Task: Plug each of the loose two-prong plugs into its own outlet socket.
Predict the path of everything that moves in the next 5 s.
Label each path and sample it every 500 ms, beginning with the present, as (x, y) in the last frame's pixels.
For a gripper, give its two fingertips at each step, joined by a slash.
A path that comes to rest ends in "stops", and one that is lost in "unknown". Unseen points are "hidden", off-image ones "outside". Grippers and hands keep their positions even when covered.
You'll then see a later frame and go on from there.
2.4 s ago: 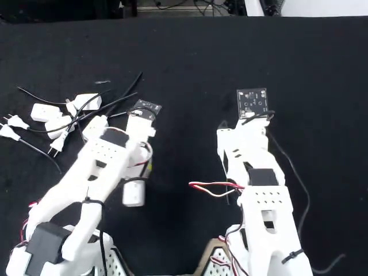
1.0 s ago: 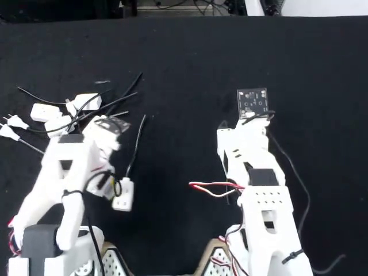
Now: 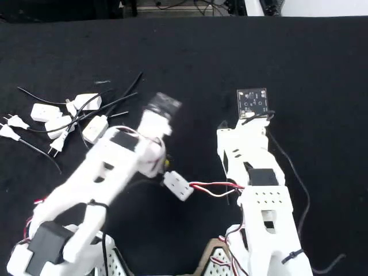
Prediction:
white outlet socket with black cord: (177, 184) (177, 184) (162, 200) (159, 207) (159, 207) (164, 202) (177, 182) (183, 171) (185, 167) stops
left gripper: (167, 164)/(155, 162) (155, 147)/(137, 146) (133, 163)/(126, 162) (133, 186)/(123, 180) (141, 208)/(131, 194) (152, 208)/(148, 193) (169, 190)/(165, 177) (164, 172)/(157, 163) (143, 155)/(132, 153) (135, 155)/(122, 154) (135, 165)/(122, 163)
right gripper: (224, 122)/(246, 123) (224, 122)/(246, 123) (224, 122)/(246, 123) (224, 122)/(246, 123) (227, 122)/(249, 123) (233, 121)/(254, 124) (238, 121)/(259, 125) (241, 121)/(262, 125) stops

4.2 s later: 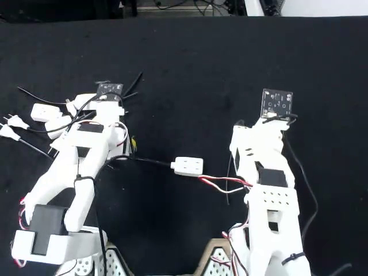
left gripper: (135, 149)/(122, 148) (135, 159)/(122, 157) (135, 166)/(122, 163) (137, 162)/(121, 159) (141, 164)/(125, 162) (145, 167)/(128, 164) (144, 169)/(127, 166) (143, 171)/(127, 168) (151, 168)/(134, 164) (168, 181)/(156, 172) (166, 182)/(156, 174)
right gripper: (241, 121)/(263, 125) (241, 121)/(263, 125) (241, 121)/(262, 125) (236, 124)/(257, 127) (224, 137)/(243, 137) (212, 151)/(230, 147) (217, 140)/(236, 137) (222, 130)/(242, 127) (240, 144)/(258, 143) (247, 150)/(265, 149) (253, 141)/(271, 140)

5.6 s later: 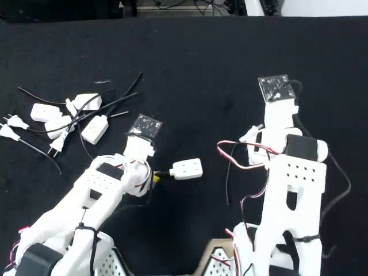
white two-prong plug with black cord: (249, 136) (249, 136) hidden hidden hidden hidden hidden (234, 136) (232, 148) hidden hidden
right gripper: (260, 126)/(279, 125) (244, 129)/(263, 129) (245, 137)/(257, 140) (248, 128)/(257, 130) (250, 114)/(258, 115) (243, 120)/(252, 118) (242, 122)/(251, 120) (238, 133)/(245, 128) (233, 153)/(239, 145) stops

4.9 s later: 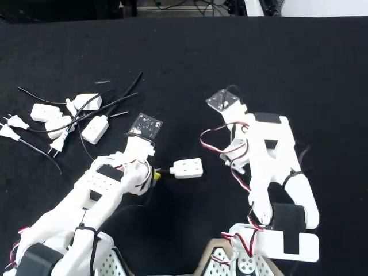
white two-prong plug with black cord: hidden (229, 158) (229, 161) (228, 165) (227, 168) (226, 171) (228, 154) (196, 147) (187, 153) (186, 149) (179, 149)
left gripper: (159, 177)/(151, 171) (159, 177)/(151, 171) (159, 177)/(151, 171) (159, 177)/(151, 171) (159, 177)/(151, 171) (159, 177)/(151, 171) (159, 177)/(151, 171) (159, 177)/(151, 171) (161, 165)/(146, 157) (171, 149)/(149, 139) (163, 138)/(145, 131)
right gripper: (235, 151)/(240, 144) (231, 158)/(236, 151) (229, 165)/(233, 157) (228, 169)/(232, 161) (228, 173)/(231, 164) (227, 175)/(230, 167) (227, 158)/(232, 151) (193, 151)/(201, 145) (184, 157)/(192, 151) (183, 153)/(191, 147) (176, 154)/(184, 148)

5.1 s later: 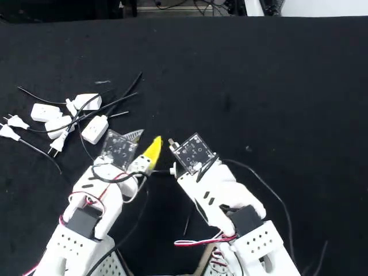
white two-prong plug with black cord: (178, 150) (178, 150) (177, 151) (175, 152) (172, 153) (170, 155) stops
left gripper: (160, 136)/(144, 130) (167, 136)/(149, 129) (167, 136)/(150, 129) (166, 136)/(150, 129) (164, 137)/(148, 130) (162, 137)/(147, 130) (159, 135)/(143, 128) (162, 140)/(148, 132) (165, 140)/(151, 129) (166, 145)/(153, 135) (165, 145)/(155, 137)
right gripper: (175, 154)/(183, 148) (175, 154)/(183, 148) (174, 155)/(182, 149) (172, 156)/(180, 150) (170, 157)/(177, 151) stops

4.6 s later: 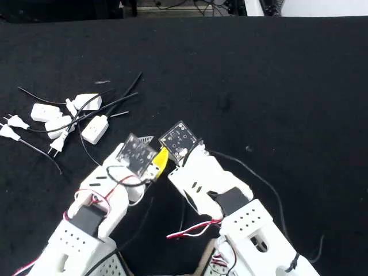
white two-prong plug with black cord: (170, 155) (169, 152) (160, 156) (146, 165) (144, 166) (144, 166) hidden hidden (185, 154) (175, 153) (129, 162)
left gripper: (166, 146)/(154, 137) (165, 145)/(155, 137) (156, 141)/(146, 135) (142, 136)/(132, 132) (142, 148)/(128, 145) (152, 158)/(136, 156) (157, 165)/(147, 162) (157, 147)/(150, 144) (186, 156)/(180, 151) (175, 153)/(170, 148) (139, 159)/(131, 155)
right gripper: (167, 159)/(175, 152) (168, 158)/(177, 150) (171, 157)/(182, 149) (174, 156)/(188, 148) (171, 166)/(183, 153) (171, 168)/(183, 156) (171, 169)/(183, 156) (174, 164)/(187, 152) (198, 150)/(217, 143) (197, 147)/(216, 140) (167, 163)/(183, 153)

